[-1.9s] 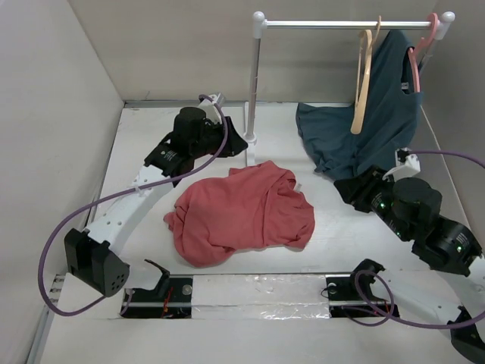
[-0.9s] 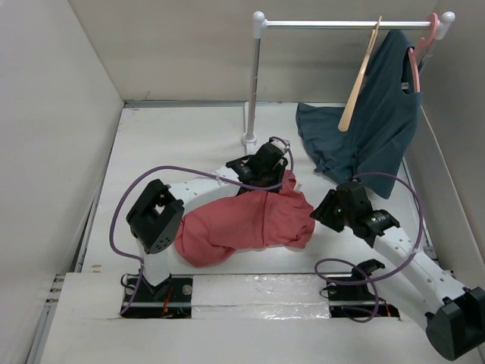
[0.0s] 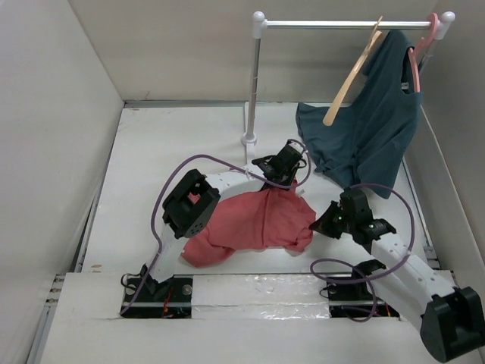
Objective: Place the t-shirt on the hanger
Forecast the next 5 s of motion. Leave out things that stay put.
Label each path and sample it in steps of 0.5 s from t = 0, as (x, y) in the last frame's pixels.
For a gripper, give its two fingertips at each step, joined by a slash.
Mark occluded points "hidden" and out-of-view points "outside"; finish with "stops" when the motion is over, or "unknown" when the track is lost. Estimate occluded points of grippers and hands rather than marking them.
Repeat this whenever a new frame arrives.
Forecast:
beige hanger: (355, 72) (358, 71) (358, 71) (355, 71) (358, 73) (359, 74) (359, 75) (364, 76) stops
robot's left gripper: (281, 181)/(286, 183) (283, 179)/(287, 181) (286, 183)/(290, 186) (289, 181)/(292, 183) (287, 175)/(288, 175) (288, 167)/(288, 167) (294, 161)/(294, 161) (293, 172)/(293, 172) (283, 167)/(291, 171) (280, 178)/(291, 183) (280, 170)/(288, 173)
robot's right gripper: (310, 226)/(310, 226) (311, 230)/(311, 230) (312, 231)/(312, 231) (312, 230)/(312, 230) (312, 230)/(312, 230) (314, 218)/(314, 218) (302, 189)/(315, 195) (288, 178)/(301, 180) (292, 167)/(292, 167) stops

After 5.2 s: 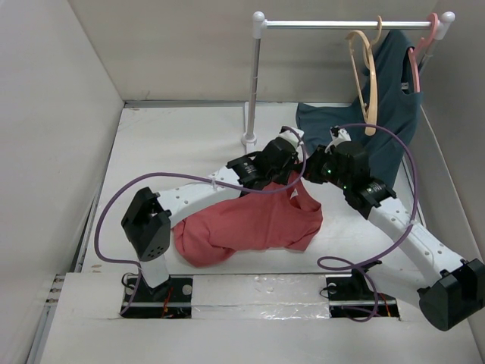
beige hanger: (366, 77) (367, 77) (365, 77) (368, 76) (369, 76) (365, 71) (358, 59) (368, 70) (372, 67) (367, 70) (350, 95)
robot's left gripper: (282, 170)/(286, 171) (283, 170)/(283, 170) (284, 170)/(284, 170) (280, 169)/(280, 169) (284, 174)/(284, 174) (284, 180)/(284, 180) (283, 183)/(283, 183) (283, 184)/(283, 184) (280, 179)/(280, 179) (276, 175)/(276, 175) (269, 166)/(269, 166)
robot's right gripper: (295, 166)/(295, 166) (299, 165)/(299, 165) (299, 166)/(299, 166) (300, 166)/(300, 166) (317, 160)/(317, 160) (376, 70)/(399, 78) (366, 76)/(389, 84) (371, 73)/(381, 76) (372, 66)/(376, 66) (366, 68)/(371, 68) (355, 89)/(359, 90)

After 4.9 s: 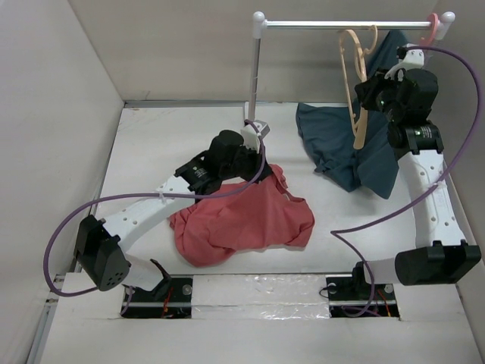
red t-shirt: (241, 215) (238, 211) (234, 204) (233, 205) (234, 205) (233, 198) (230, 175) (238, 138) (239, 139) (241, 142) (234, 151)
beige hanger: (357, 83) (331, 127) (324, 194) (319, 199) (313, 195) (304, 182) (282, 159) (286, 147) (309, 149) (304, 152) (292, 160)
robot's left gripper: (271, 170)/(271, 170) (263, 150)/(263, 150) (257, 136)/(257, 136) (257, 137)/(257, 137) (259, 141)/(259, 141) (262, 140)/(262, 140) (262, 117)/(262, 117) (227, 68)/(227, 68) (236, 73)/(236, 73) (242, 83)/(242, 83) (242, 86)/(242, 86)
robot's right gripper: (357, 84)/(362, 85) (336, 129)/(339, 129) (333, 199)/(336, 199) (328, 203)/(331, 203) (323, 197)/(325, 196) (315, 187)/(317, 186) (287, 163)/(289, 162) (292, 166)/(294, 165) (319, 153)/(321, 153) (297, 159)/(300, 158) (304, 172)/(306, 170)

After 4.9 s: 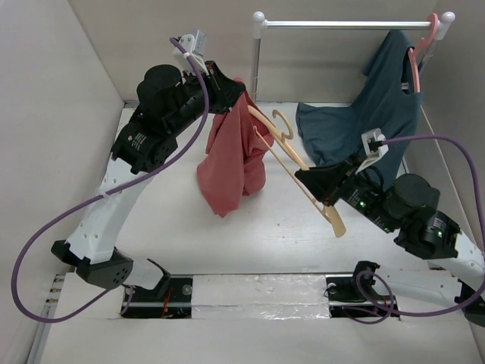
red t-shirt: (234, 150) (235, 154) (235, 161) (228, 164) (240, 161) (239, 167) (241, 167) (245, 164) (246, 159) (245, 152) (244, 146)
beige hanger: (293, 160) (292, 159) (294, 154) (285, 160) (302, 170) (306, 172) (309, 167) (300, 156) (285, 143) (278, 131) (271, 120)
robot's left gripper: (243, 84)/(243, 84) (249, 91)/(249, 91) (253, 110)/(253, 110) (221, 115)/(221, 115) (266, 98)/(266, 98) (248, 126)/(248, 126) (252, 109)/(252, 109) (270, 120)/(270, 120) (275, 131)/(275, 131) (267, 127)/(281, 132) (204, 103)/(217, 97)
robot's right gripper: (295, 170)/(297, 168) (296, 180)/(297, 179) (300, 166)/(301, 165) (297, 175)/(297, 174) (314, 177)/(314, 176) (312, 179)/(312, 178) (322, 176)/(322, 175) (304, 167)/(304, 167) (278, 150)/(278, 150) (278, 133)/(278, 133) (287, 131)/(286, 131)

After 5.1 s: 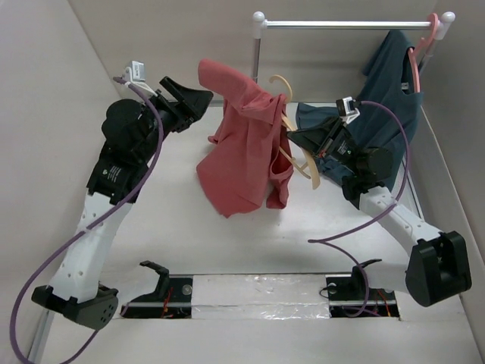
red t-shirt: (245, 146) (247, 146) (250, 149) (244, 149) (238, 150) (237, 151) (238, 162) (237, 165) (236, 167) (234, 162) (233, 164)
beige hanger: (272, 120) (276, 123) (278, 128) (274, 132) (270, 132) (272, 127) (263, 124) (255, 123) (246, 123) (238, 123) (233, 132)
robot's left gripper: (198, 101)/(212, 93) (209, 94)/(219, 85) (213, 82)/(213, 82) (195, 44)/(195, 44) (184, 32)/(184, 32) (182, 55)/(184, 54) (189, 81)/(202, 75) (224, 98)/(237, 91) (234, 94)/(241, 89) (232, 90)/(234, 87) (233, 101)/(234, 100)
robot's right gripper: (288, 131)/(288, 131) (295, 136)/(294, 135) (296, 139)/(295, 138) (284, 157)/(283, 156) (287, 153)/(286, 152) (290, 148)/(288, 148) (283, 138)/(282, 137) (273, 137)/(272, 136) (261, 138)/(260, 138) (252, 139)/(252, 139) (286, 146)/(287, 145)

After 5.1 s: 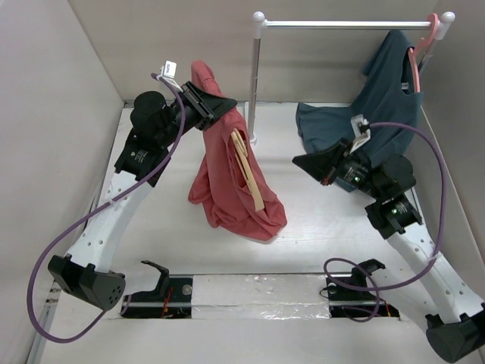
red t-shirt: (233, 165) (234, 163) (233, 161) (231, 153) (232, 148) (233, 151) (232, 161) (229, 168) (228, 174) (227, 184) (227, 189)
beige hanger: (233, 135) (237, 133) (236, 130) (235, 118) (234, 112) (238, 112) (233, 118) (219, 130) (223, 160) (223, 176) (224, 180)
robot's left gripper: (234, 101)/(234, 101) (238, 96)/(238, 95) (236, 94)/(236, 93) (231, 73)/(232, 72) (229, 63)/(230, 62) (237, 55)/(237, 54) (231, 66)/(231, 65) (212, 74)/(213, 74) (225, 117)/(225, 116) (227, 134)/(227, 133) (226, 139)/(226, 139)
robot's right gripper: (293, 157)/(293, 157) (273, 196)/(286, 188) (260, 183)/(264, 180) (270, 199)/(270, 199) (279, 210)/(279, 210) (268, 218)/(268, 218) (262, 228)/(262, 228) (271, 221)/(271, 221) (239, 209)/(242, 207) (239, 206)/(240, 206) (225, 204)/(233, 200)

